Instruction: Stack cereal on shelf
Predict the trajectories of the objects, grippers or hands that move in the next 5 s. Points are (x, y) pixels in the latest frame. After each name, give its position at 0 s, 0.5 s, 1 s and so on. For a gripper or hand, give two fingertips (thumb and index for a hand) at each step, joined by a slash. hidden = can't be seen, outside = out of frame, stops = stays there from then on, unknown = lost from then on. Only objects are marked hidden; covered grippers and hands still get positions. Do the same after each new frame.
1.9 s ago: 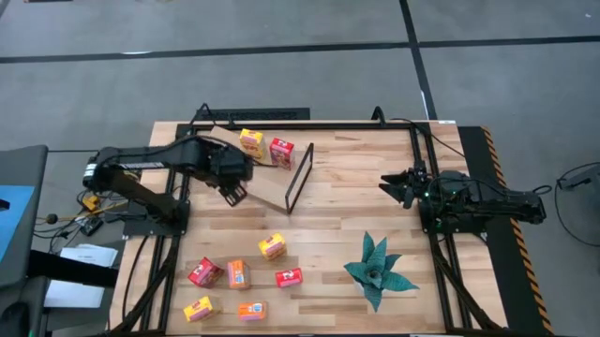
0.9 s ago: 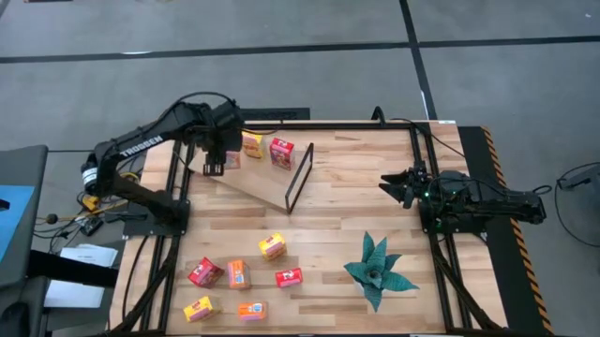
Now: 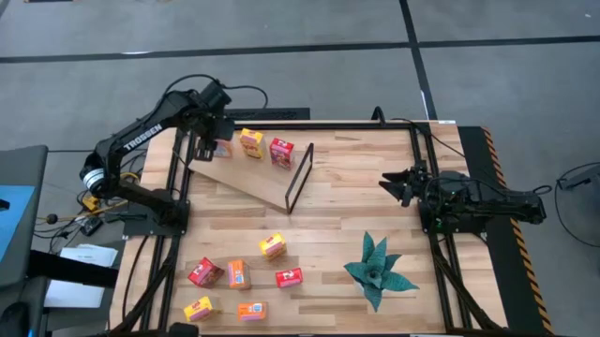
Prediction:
orange cereal box: (220, 146) (221, 139) (225, 141) (225, 139) (226, 137) stops
human hand: outside outside (172, 334)/(168, 325) (168, 333)/(166, 321) (164, 332)/(165, 316) (155, 334)/(153, 324) (147, 335)/(144, 330) outside outside outside outside
robot's left gripper: (219, 133)/(217, 143) (218, 127)/(217, 137) (222, 129)/(221, 139) (225, 124)/(224, 134) (222, 120)/(221, 136) (215, 113)/(218, 129) (207, 114)/(213, 130) (210, 116)/(215, 122) (202, 145)/(203, 145) (211, 157)/(211, 157) (211, 156)/(211, 156)

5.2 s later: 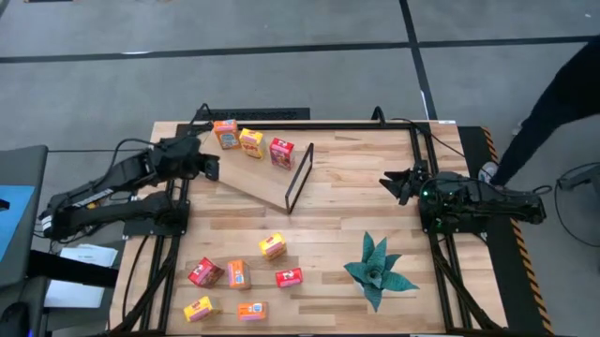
robot's left gripper: (219, 156)/(219, 156) (217, 147)/(217, 147) (222, 147)/(222, 147) (224, 146)/(224, 146) (220, 143)/(220, 143) (225, 147)/(225, 147) (227, 145)/(227, 145) (225, 143)/(225, 143) (220, 139)/(220, 139) (228, 143)/(228, 143) (227, 142)/(227, 142)

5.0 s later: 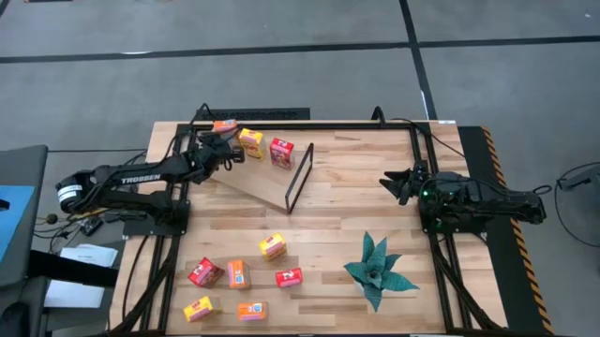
robot's left gripper: (227, 142)/(227, 142) (222, 138)/(222, 138) (235, 149)/(235, 149) (231, 146)/(231, 146) (227, 143)/(227, 143) (226, 137)/(226, 137) (226, 136)/(226, 136) (225, 133)/(225, 133) (220, 138)/(220, 138) (224, 129)/(224, 129) (243, 164)/(243, 164)

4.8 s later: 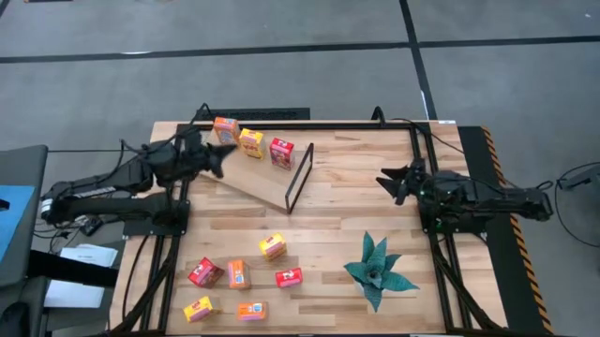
robot's left gripper: (236, 144)/(236, 144) (243, 191)/(243, 191) (233, 255)/(232, 266) (213, 257)/(218, 270) (238, 265)/(229, 279) (239, 270)/(227, 281) (243, 268)/(231, 276) (242, 266)/(230, 273) (243, 269)/(230, 276) stops

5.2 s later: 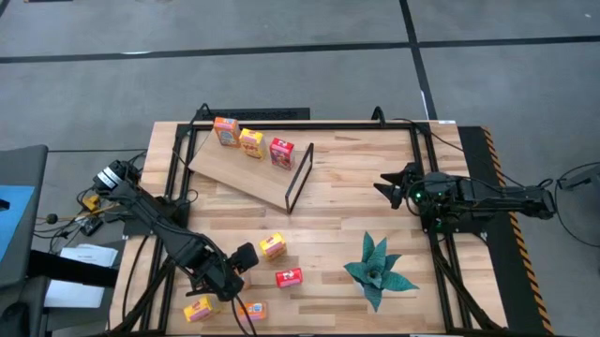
orange cereal box: (238, 274) (235, 272) (231, 269) (231, 268) (234, 268) (233, 267) (232, 268) (235, 270) (232, 269) (228, 240) (223, 204)
robot's left gripper: (244, 271)/(231, 278) (241, 272)/(232, 276) (241, 263)/(233, 268) (239, 261)/(235, 265) (241, 257)/(228, 269) (248, 258)/(230, 270) (243, 262)/(225, 274) (244, 265)/(227, 274) (245, 265)/(234, 271) (236, 250)/(230, 257) (222, 196)/(219, 204)

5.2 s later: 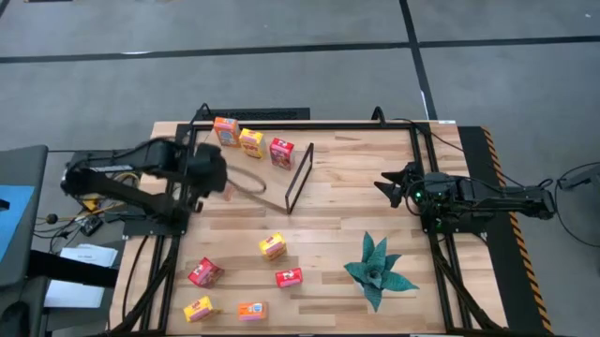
orange cereal box: (221, 190) (221, 164) (221, 156) (222, 153) (227, 149) stops
human hand: outside outside outside outside outside outside (177, 330)/(149, 331) (178, 329)/(154, 332) (180, 326)/(161, 335) outside outside
robot's left gripper: (217, 177)/(214, 186) (218, 148)/(216, 156) (222, 144)/(220, 152) (221, 140)/(219, 147) (226, 135)/(224, 142) (226, 136)/(223, 143) (226, 136)/(223, 143) (225, 135)/(222, 143) (226, 134)/(221, 146) (224, 129)/(218, 145) (225, 137)/(227, 153)

